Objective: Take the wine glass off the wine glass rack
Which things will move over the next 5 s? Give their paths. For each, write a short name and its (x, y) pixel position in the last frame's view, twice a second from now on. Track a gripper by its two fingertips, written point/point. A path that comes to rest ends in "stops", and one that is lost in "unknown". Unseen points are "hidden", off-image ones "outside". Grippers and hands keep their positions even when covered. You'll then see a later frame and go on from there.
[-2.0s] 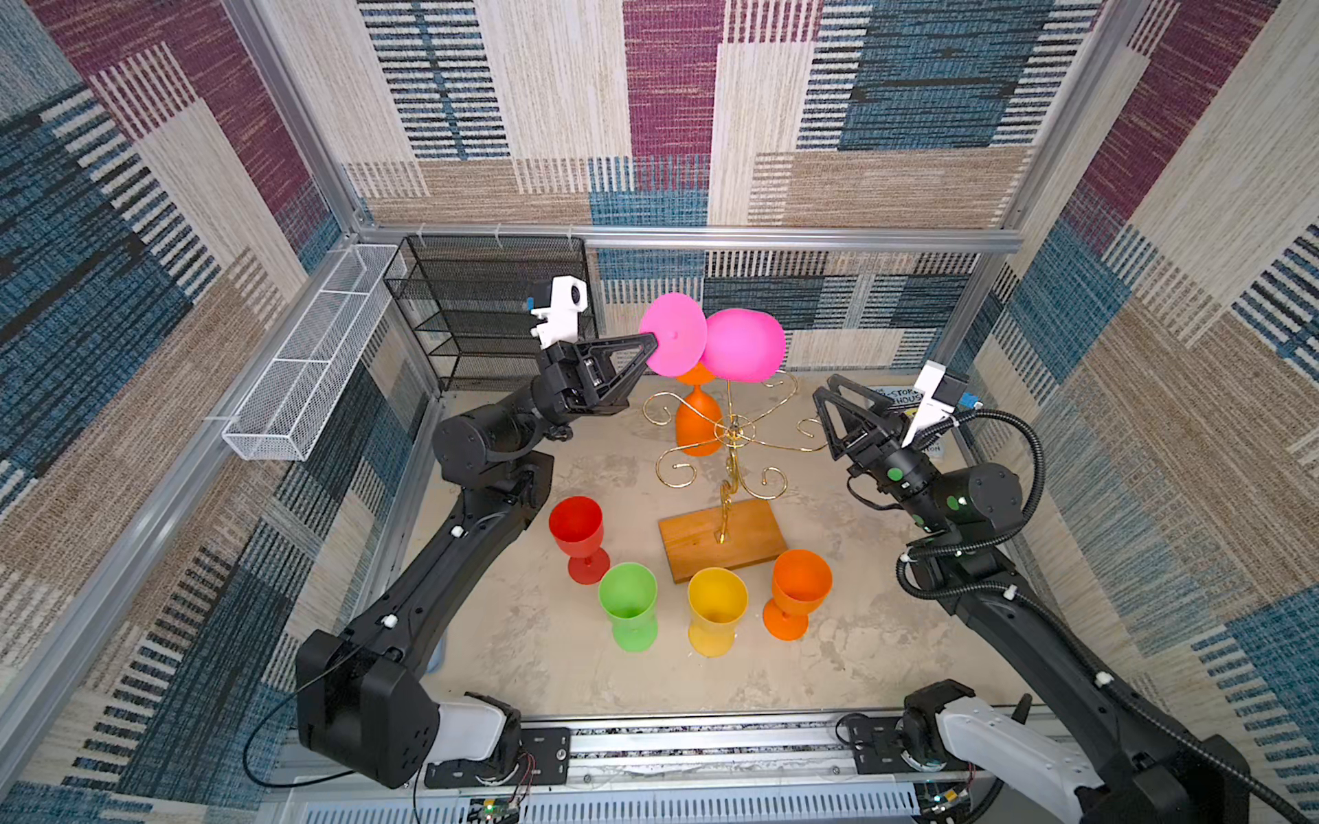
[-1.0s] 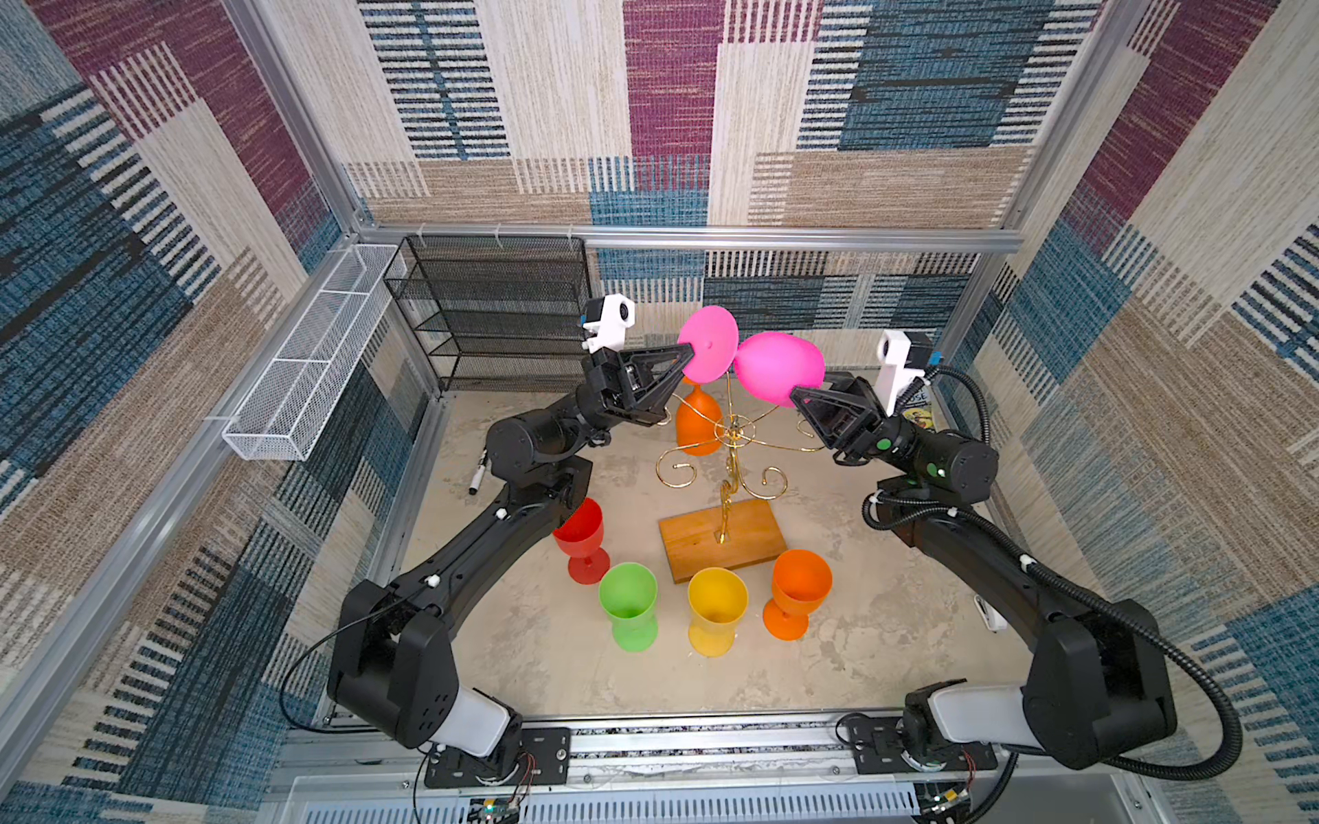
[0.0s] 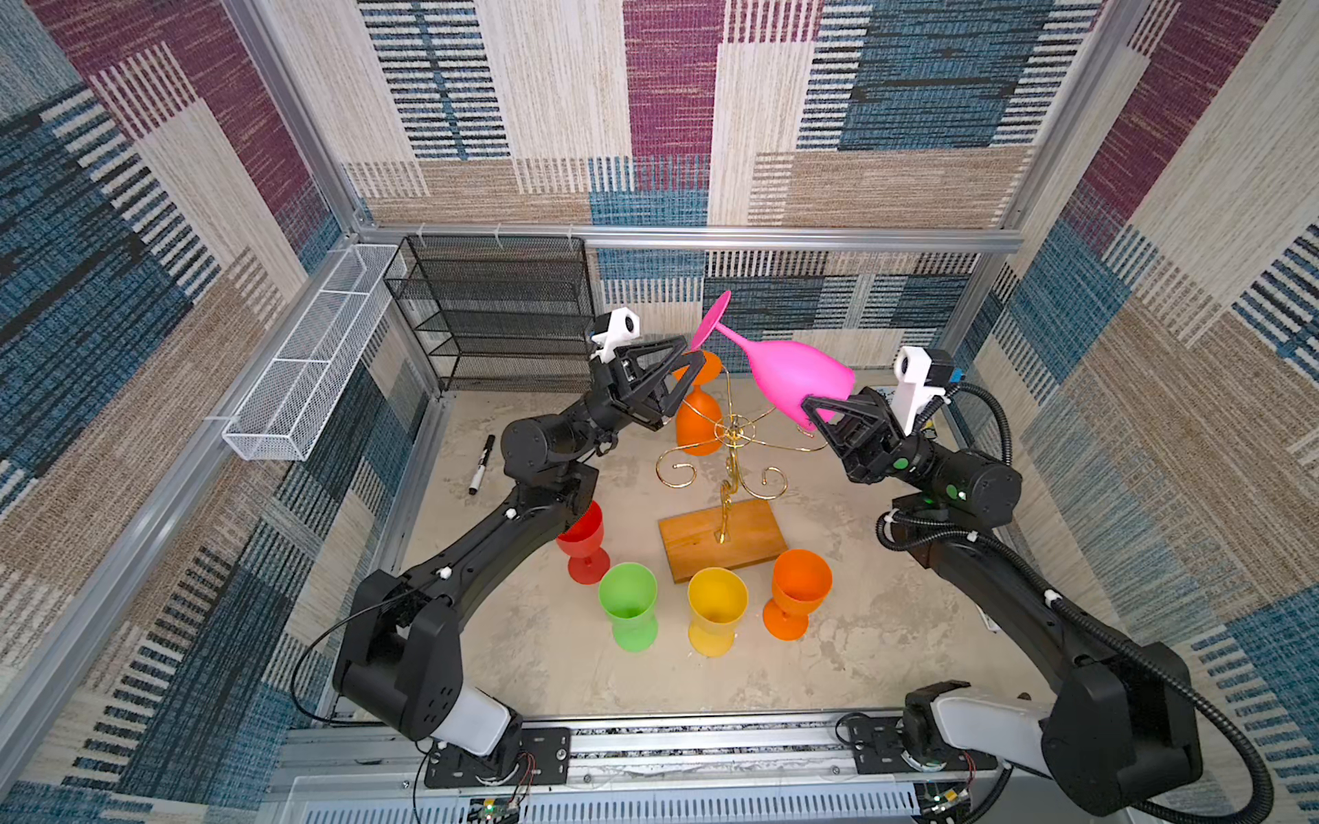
pink wine glass: (783, 371) (876, 344) (885, 405) (856, 497) (847, 531) (845, 541) stops
robot's left gripper: (701, 356)/(684, 342) (700, 361)/(673, 350) (682, 364)/(664, 358) (664, 372)/(657, 373) (667, 372)/(662, 371) (669, 376)/(665, 374) (669, 379)/(664, 377) (648, 372)/(645, 364) (632, 354)/(638, 339) (670, 362)/(676, 348) (680, 366)/(684, 357)
robot's right gripper: (807, 400)/(806, 399) (883, 308)/(884, 308) (884, 425)/(886, 425) (848, 497)/(850, 497) (832, 534)/(834, 534) (832, 546)/(833, 546) (823, 537)/(835, 538) (829, 506)/(847, 506) (869, 471)/(898, 476) (895, 459)/(928, 467) (895, 461)/(929, 470)

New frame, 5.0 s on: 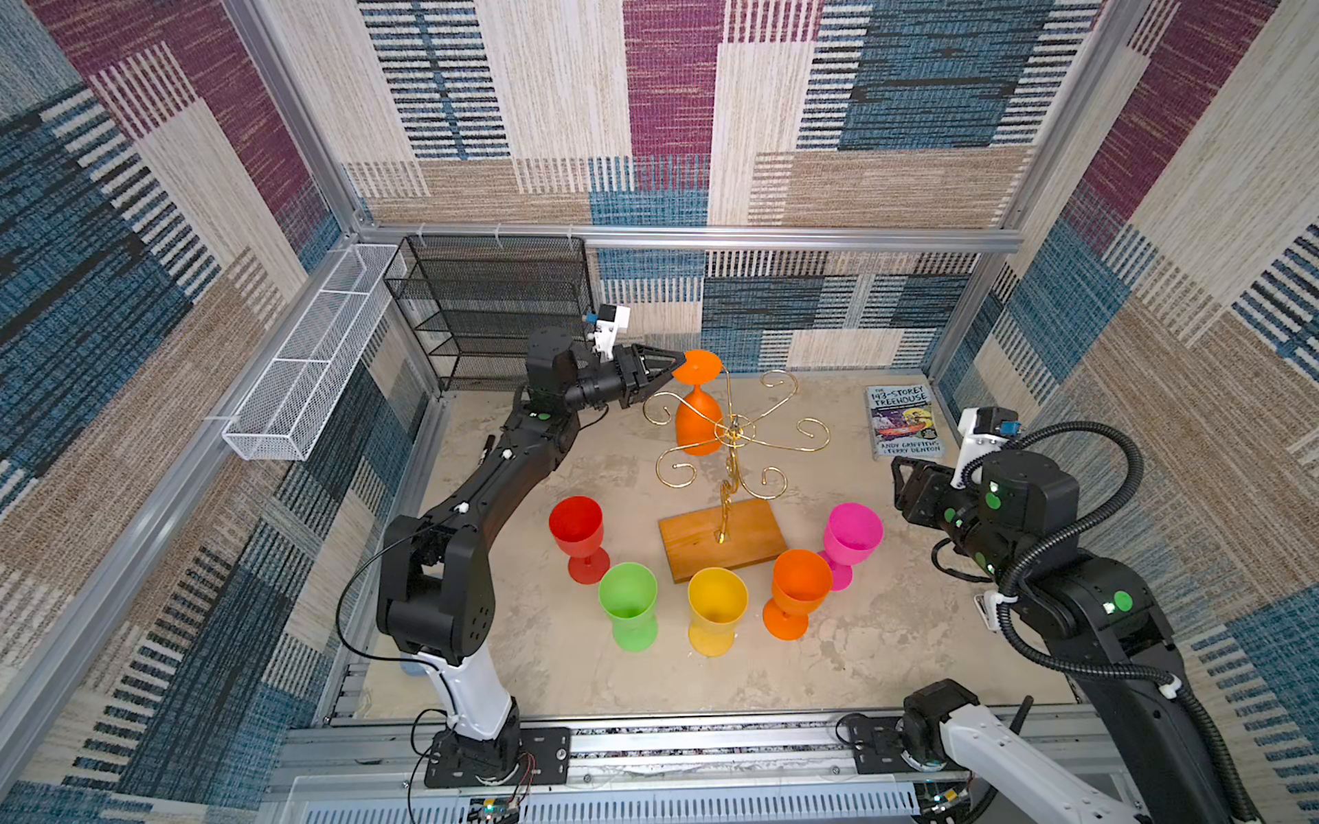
orange wine glass: (697, 408) (696, 400) (703, 384) (707, 377) (716, 379) (717, 382) (708, 389) (695, 391) (657, 377) (643, 336) (711, 334)
robot's left gripper: (680, 366)/(684, 357) (682, 364)/(683, 361) (683, 355)/(683, 354) (687, 350)/(687, 349) (694, 352)/(695, 351) (696, 356)/(696, 355) (694, 364)/(694, 363) (678, 366)/(679, 365) (645, 354)/(646, 354) (621, 324)/(622, 324) (650, 304)/(649, 304)
robot's right gripper: (895, 461)/(929, 470) (894, 462)/(928, 471) (896, 463)/(930, 472) (894, 462)/(929, 470) (889, 463)/(923, 471) (889, 464)/(922, 472) (889, 467)/(923, 474) (891, 468)/(925, 476) (892, 470)/(925, 477) (876, 451)/(901, 454) (833, 400)/(855, 394)

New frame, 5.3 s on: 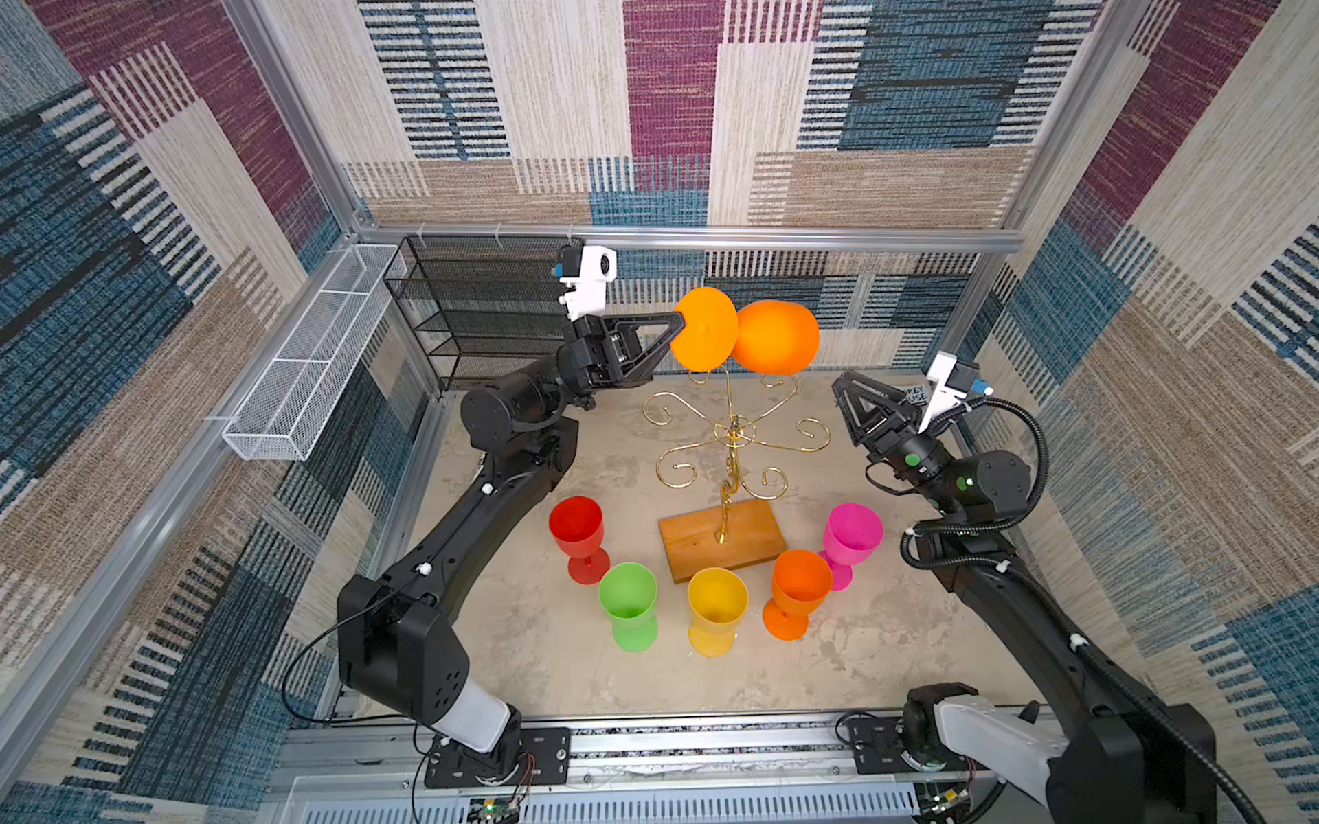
orange wine glass: (752, 334) (763, 342) (768, 342) (773, 342) (781, 344) (786, 347) (785, 350) (793, 356) (804, 360) (810, 367) (854, 332)
robot's left gripper: (683, 320)/(681, 319) (697, 327)/(696, 327) (706, 328)/(705, 327) (712, 328)/(710, 327) (722, 329)/(720, 329) (720, 329)/(718, 328) (716, 333)/(715, 332) (725, 335)/(723, 334) (731, 329)/(729, 328) (734, 321)/(730, 319) (745, 341)/(726, 327)
robot's right gripper: (838, 382)/(845, 374) (828, 373)/(820, 360) (826, 382)/(816, 371) (846, 405)/(841, 378) (841, 394)/(836, 368) (851, 406)/(852, 377) (846, 392)/(847, 366) (842, 386)/(840, 363) (845, 403)/(845, 389) (844, 405)/(844, 404) (867, 376)/(867, 375)

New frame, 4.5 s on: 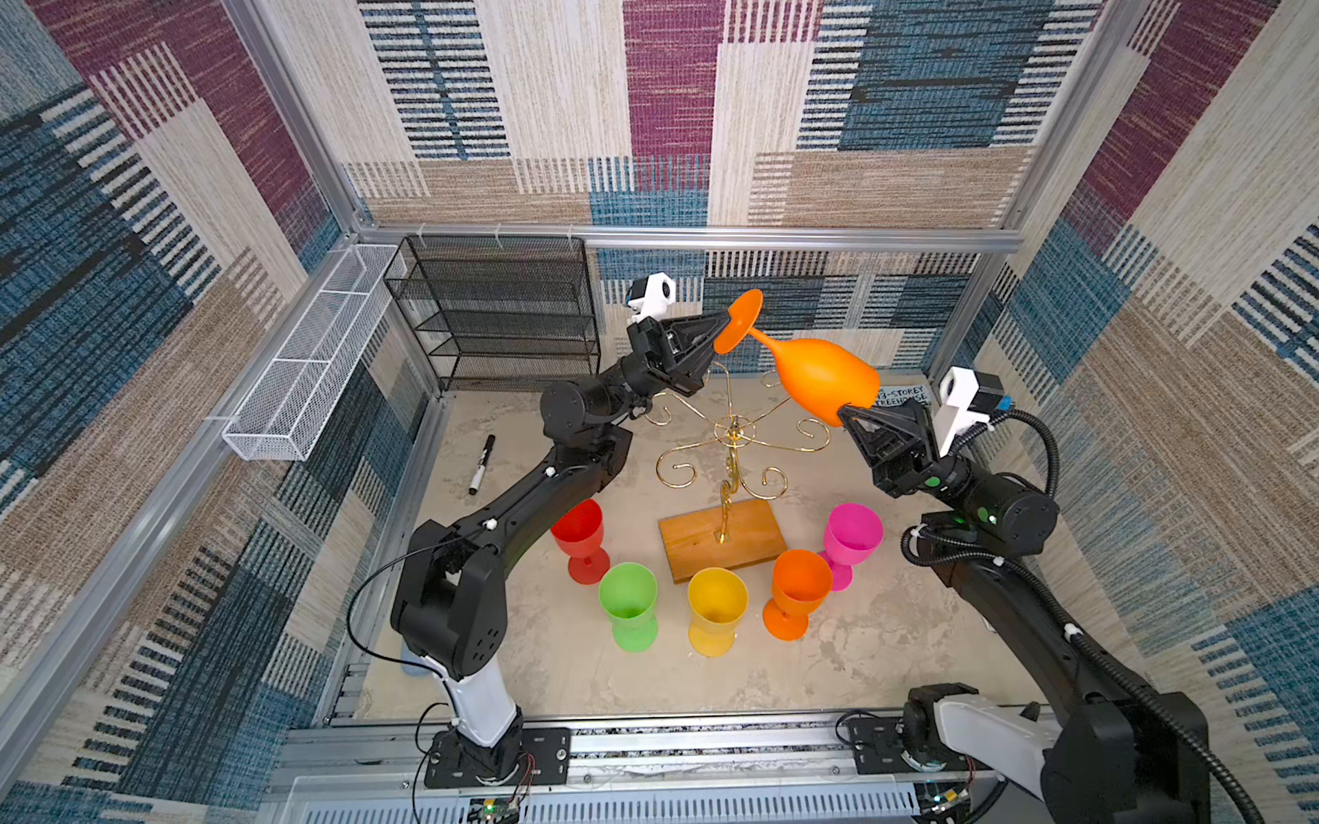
orange wine glass: (810, 367) (854, 332) (896, 336) (870, 403) (846, 446) (837, 463) (832, 477) (835, 489) stops
robot's left gripper: (734, 321)/(730, 319) (745, 341)/(726, 327) (743, 347)/(724, 339) (739, 356)/(720, 350) (741, 361)/(723, 355) (742, 370)/(725, 364) (742, 376)/(725, 370) (740, 381)/(724, 376) (742, 380)/(726, 375) (734, 370)/(717, 365) (603, 326)/(615, 325)
robot's right gripper: (844, 405)/(844, 404) (867, 376)/(867, 375) (918, 336)/(920, 336) (863, 416)/(865, 417) (830, 445)/(831, 445) (828, 452)/(830, 452) (816, 474)/(818, 474) (819, 484)/(821, 484) (816, 477)/(826, 476) (828, 433)/(843, 432) (908, 421)/(950, 429)

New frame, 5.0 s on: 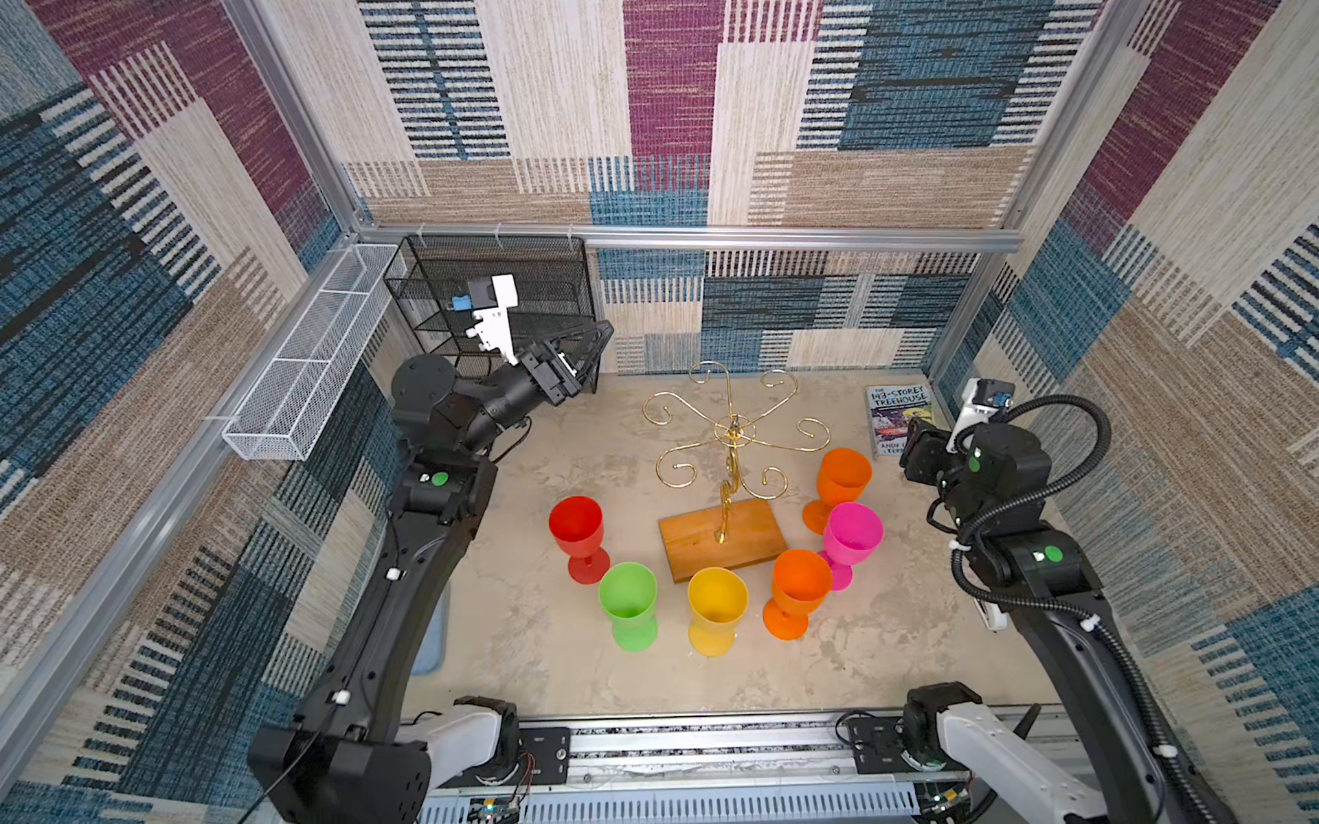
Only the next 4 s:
robot's left gripper: (593, 328)/(610, 327) (503, 448)/(558, 444) (484, 480)/(537, 476) (492, 495)/(544, 493) stops
robot's right gripper: (912, 421)/(953, 430) (913, 432)/(957, 446) (916, 443)/(959, 459) (895, 460)/(936, 473) (875, 474)/(914, 483) (871, 472)/(909, 479) (856, 483)/(911, 489) stops

